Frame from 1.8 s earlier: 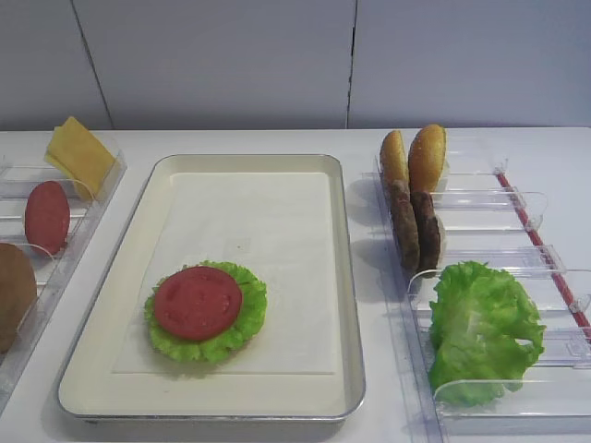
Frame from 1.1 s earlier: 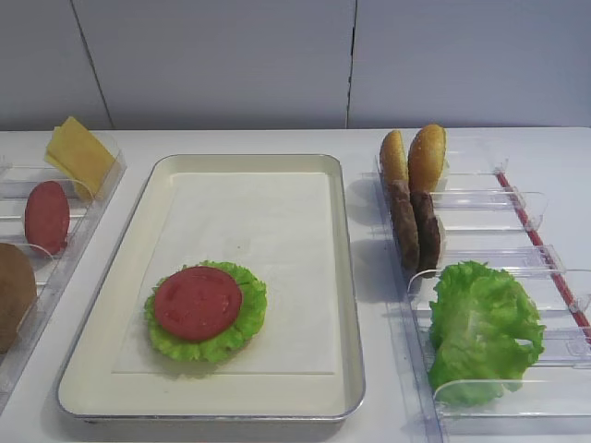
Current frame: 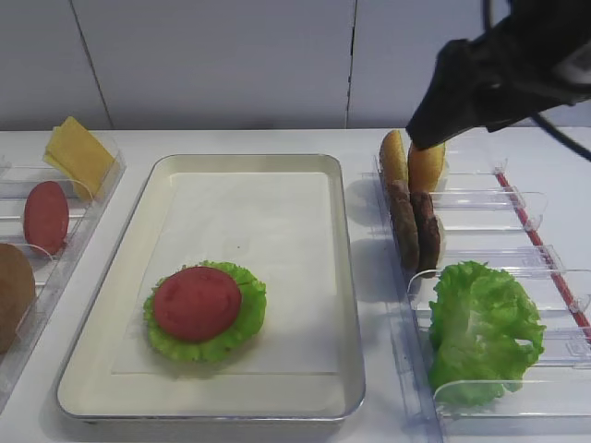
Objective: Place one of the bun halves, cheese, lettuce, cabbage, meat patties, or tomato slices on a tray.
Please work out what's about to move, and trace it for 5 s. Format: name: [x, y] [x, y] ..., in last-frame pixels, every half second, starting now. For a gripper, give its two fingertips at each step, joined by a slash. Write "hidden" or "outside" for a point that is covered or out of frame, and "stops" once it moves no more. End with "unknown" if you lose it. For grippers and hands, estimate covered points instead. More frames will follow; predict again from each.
brown meat patty: [404, 227] [404, 227] [404, 227] [404, 227] [396, 218] [375, 194] [354, 170] [284, 187] [219, 245] [196, 263] [193, 277]
robot's right gripper: [420, 136]/[473, 124] [360, 189]/[411, 182] [357, 191]/[404, 185] [356, 198]/[396, 194] [382, 207]/[405, 204] [395, 176]/[410, 174] [369, 113]/[385, 115] [283, 142]/[297, 150] [229, 203]/[240, 211] [208, 237]/[219, 244] [198, 242]/[209, 249]

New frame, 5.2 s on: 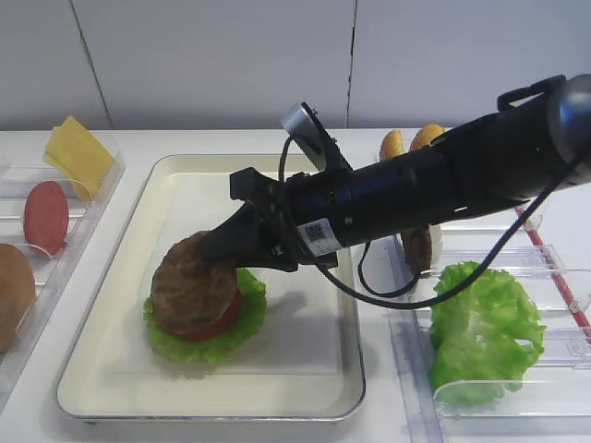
brown meat patty: [194, 283] [201, 286] [210, 297] stops
robot's right gripper: [199, 247]/[210, 254] [208, 249]/[220, 255] [201, 245]/[245, 265] [202, 251]/[246, 268] [225, 243]/[271, 250] [284, 194]/[328, 172] [420, 121]/[479, 98] outside outside outside outside

